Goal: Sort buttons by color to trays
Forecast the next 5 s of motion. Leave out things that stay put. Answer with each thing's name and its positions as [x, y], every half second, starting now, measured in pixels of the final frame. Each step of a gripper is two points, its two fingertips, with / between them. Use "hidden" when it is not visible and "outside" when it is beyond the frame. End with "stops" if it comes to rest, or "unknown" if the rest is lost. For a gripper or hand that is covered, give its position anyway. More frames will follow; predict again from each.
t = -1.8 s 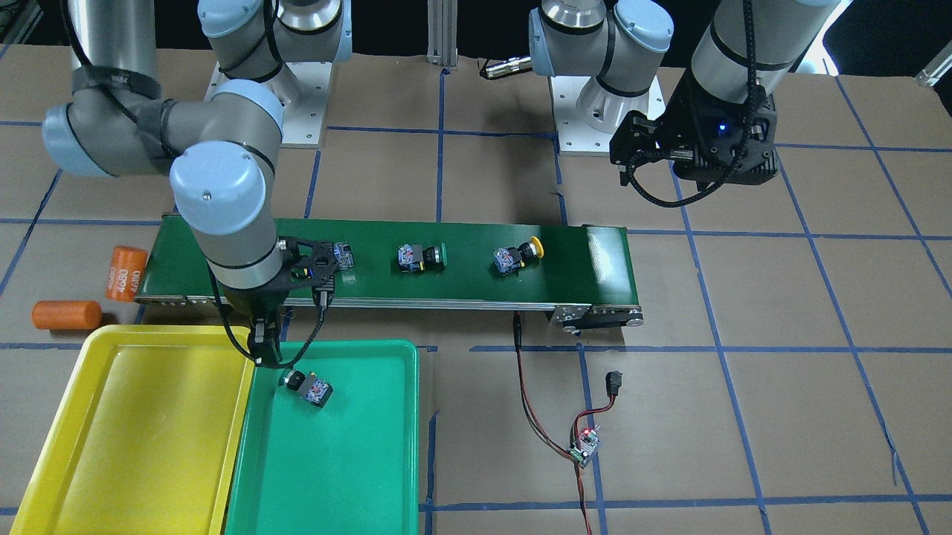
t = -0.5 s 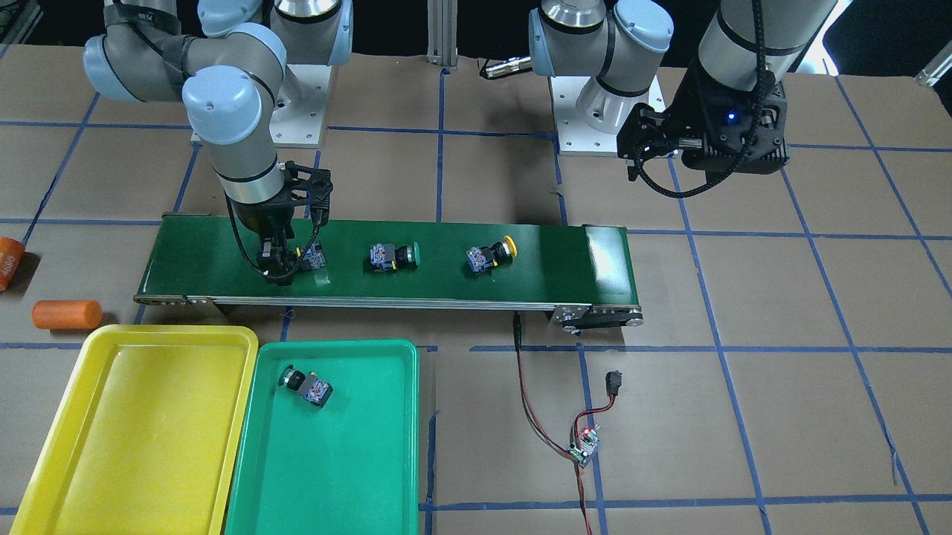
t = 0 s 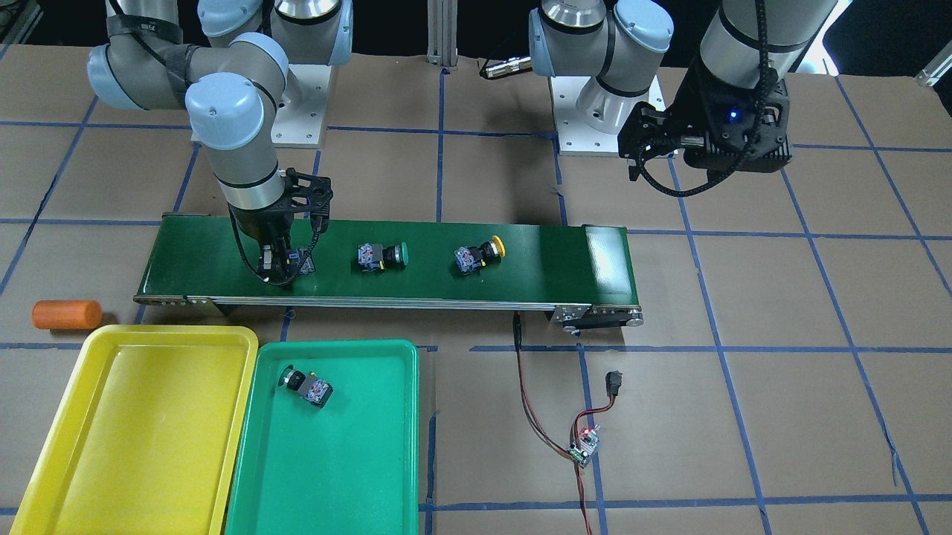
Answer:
yellow-capped button: [287, 260] [246, 305] [204, 349] [175, 384] [177, 393] stops
green-capped button: [382, 257] [371, 257] [361, 256] [350, 256] [340, 256] [330, 255] [320, 255] [309, 255] [300, 262] [290, 269] [324, 332]
yellow-capped button: [479, 256] [468, 255] [457, 255] [447, 254] [437, 254] [427, 254] [416, 253] [406, 253] [396, 253] [387, 253] [376, 252]
robot's right gripper: [289, 259]/[286, 285] [278, 276]/[276, 291] [209, 346]/[203, 364] [176, 370]/[165, 399] [191, 330]/[171, 384] [252, 241]/[241, 287] [282, 222]/[274, 266] [297, 223]/[292, 267] [297, 237]/[294, 263] [284, 266]/[280, 286] [321, 339]/[321, 363]

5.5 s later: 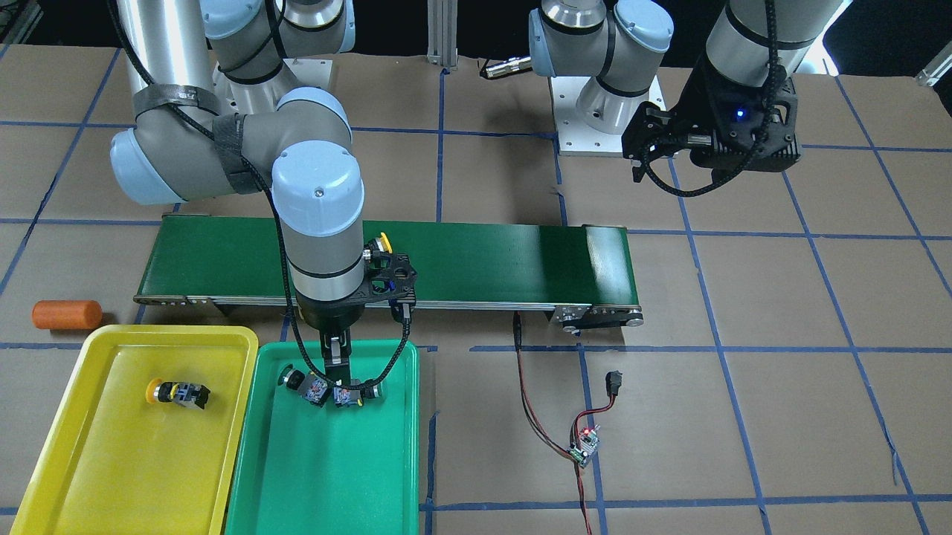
yellow-capped button: [366, 251] [357, 251] [347, 251] [337, 251] [326, 250] [316, 250] [306, 255] [295, 260] [280, 270] [200, 346] [156, 400]
robot's right gripper: [337, 336]/[339, 379] [303, 316]/[300, 371] [243, 265]/[235, 315] [245, 232]/[234, 279] [258, 226]/[248, 272] [278, 227]/[277, 272] [284, 229]/[285, 273] [287, 238]/[288, 269] [275, 264]/[274, 284] [205, 350]/[199, 375] [152, 378]/[141, 405]

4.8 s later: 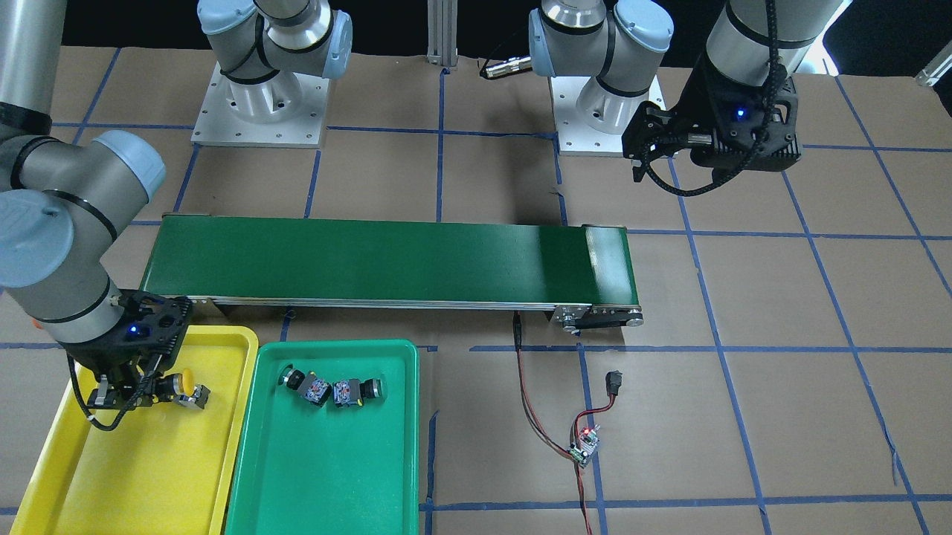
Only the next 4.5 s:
yellow-capped button: [155, 389] [157, 415] [160, 440] [161, 452] stops
robot's right gripper: [159, 375]/[149, 401] [156, 358]/[136, 407] [199, 274]/[176, 330] [265, 215]/[238, 265] [298, 180]/[242, 221] [300, 164]/[225, 179] [290, 160]/[212, 159] stops

